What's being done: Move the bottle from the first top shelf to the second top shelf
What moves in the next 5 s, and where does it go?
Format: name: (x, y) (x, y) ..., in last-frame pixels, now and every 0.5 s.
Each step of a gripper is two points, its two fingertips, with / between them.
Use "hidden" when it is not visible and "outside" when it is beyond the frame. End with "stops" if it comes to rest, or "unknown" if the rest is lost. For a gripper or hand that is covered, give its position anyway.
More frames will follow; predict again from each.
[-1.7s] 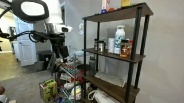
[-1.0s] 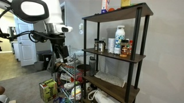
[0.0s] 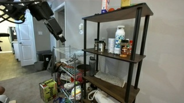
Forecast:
gripper: (64, 42)/(59, 40) (71, 31)/(68, 30) (75, 26)/(73, 24) (75, 26)/(73, 25) (78, 16)/(75, 17) (88, 7)/(83, 9) outside/(92, 2) outside outside outside outside

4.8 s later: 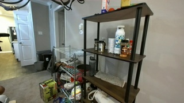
gripper: outside outside outside outside outside/(118, 4) outside/(124, 1) outside/(124, 1) (130, 1)/(126, 4) (130, 1)/(126, 4) outside outside

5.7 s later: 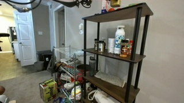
yellow spice bottle with red cap: (116, 0) (113, 2) (112, 5) (112, 8) (114, 12) (113, 18) (111, 22) (110, 23) (109, 25) (105, 31) (103, 33)
gripper: outside/(114, 1) (115, 3)/(111, 5) (112, 8)/(109, 10) (113, 14)/(109, 15) (116, 18)/(112, 19) (115, 27)/(111, 26) (111, 30)/(108, 29) (111, 30)/(108, 29) (110, 32)/(107, 31) (105, 39)/(102, 37) (104, 38)/(101, 36)

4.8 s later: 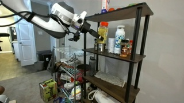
yellow spice bottle with red cap: (103, 33) (103, 33) (106, 37) (109, 42) (112, 43) (112, 44) (112, 45) (112, 46) stops
gripper: (103, 39)/(101, 37) (105, 38)/(103, 37) (107, 46)/(105, 44) (110, 47)/(108, 45) (113, 49)/(111, 46) (114, 50)/(112, 47) (113, 51)/(112, 48) (113, 50)/(112, 47) (114, 49)/(112, 45) (111, 48)/(109, 45) (104, 45)/(100, 43)

